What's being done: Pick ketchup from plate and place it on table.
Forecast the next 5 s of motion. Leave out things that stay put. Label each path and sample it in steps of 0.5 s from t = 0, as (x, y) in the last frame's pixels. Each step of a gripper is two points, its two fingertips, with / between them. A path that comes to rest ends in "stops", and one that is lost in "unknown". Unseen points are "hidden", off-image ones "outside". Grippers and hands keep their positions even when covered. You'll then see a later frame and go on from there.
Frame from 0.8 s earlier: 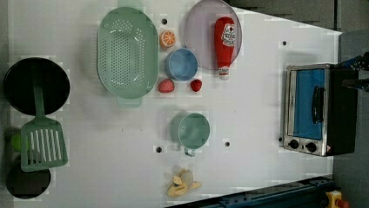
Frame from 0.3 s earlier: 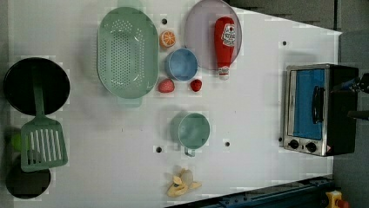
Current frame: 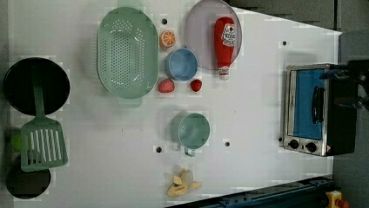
red ketchup bottle: (225, 45) (225, 45) (225, 45) (225, 45) (225, 45) (224, 42) (228, 41) (276, 46) (311, 54) (284, 75) (256, 95)
black robot gripper: (321, 76)/(336, 102) (271, 72)/(290, 89) (249, 65)/(268, 75) (227, 57)/(246, 63) (214, 54)/(233, 58) (212, 50)/(230, 53) (216, 49)/(235, 51) (260, 53)/(283, 58) (293, 59)/(319, 67) (274, 77)/(294, 87) (254, 94)/(269, 107)

